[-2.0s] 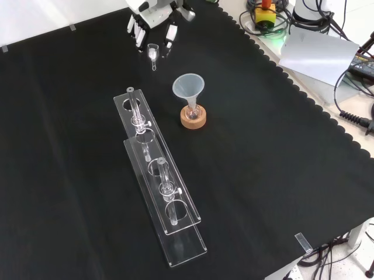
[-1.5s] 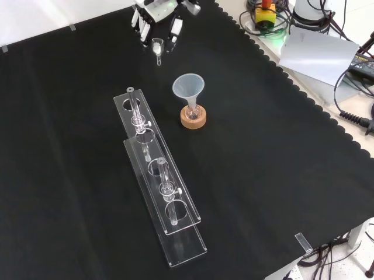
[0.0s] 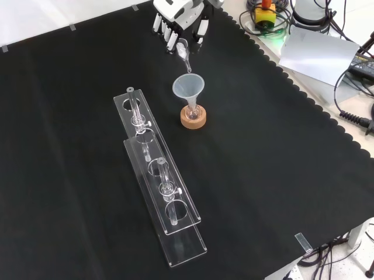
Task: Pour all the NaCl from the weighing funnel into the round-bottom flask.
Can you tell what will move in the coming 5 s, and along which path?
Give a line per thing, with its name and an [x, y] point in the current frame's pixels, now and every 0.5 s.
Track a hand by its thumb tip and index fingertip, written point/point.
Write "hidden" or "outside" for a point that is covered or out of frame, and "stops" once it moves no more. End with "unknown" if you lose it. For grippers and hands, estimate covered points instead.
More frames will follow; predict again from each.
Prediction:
clear glass weighing funnel: [183, 53] [182, 56] [182, 58] [183, 58] [186, 52] [181, 47] [182, 56] [183, 60] stops
five-fingered robot hand: [195, 51]/[171, 53] [193, 54]/[169, 57] [193, 55]/[170, 59] [195, 54]/[171, 59] [198, 48]/[175, 52] [194, 44]/[169, 47] [194, 52]/[170, 57] [195, 56]/[171, 62] stops

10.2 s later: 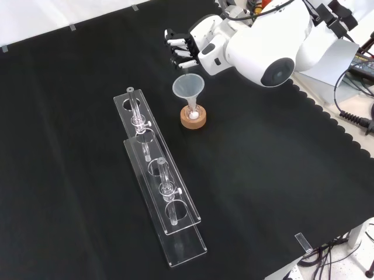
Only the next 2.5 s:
clear glass weighing funnel: [185, 62] [185, 60] [183, 56] [182, 52] [179, 50] [178, 48]
five-fingered robot hand: [195, 55]/[176, 66] [195, 53]/[174, 63] [194, 49]/[172, 57] [193, 45]/[169, 51] [192, 44]/[167, 47] [191, 43]/[166, 45]

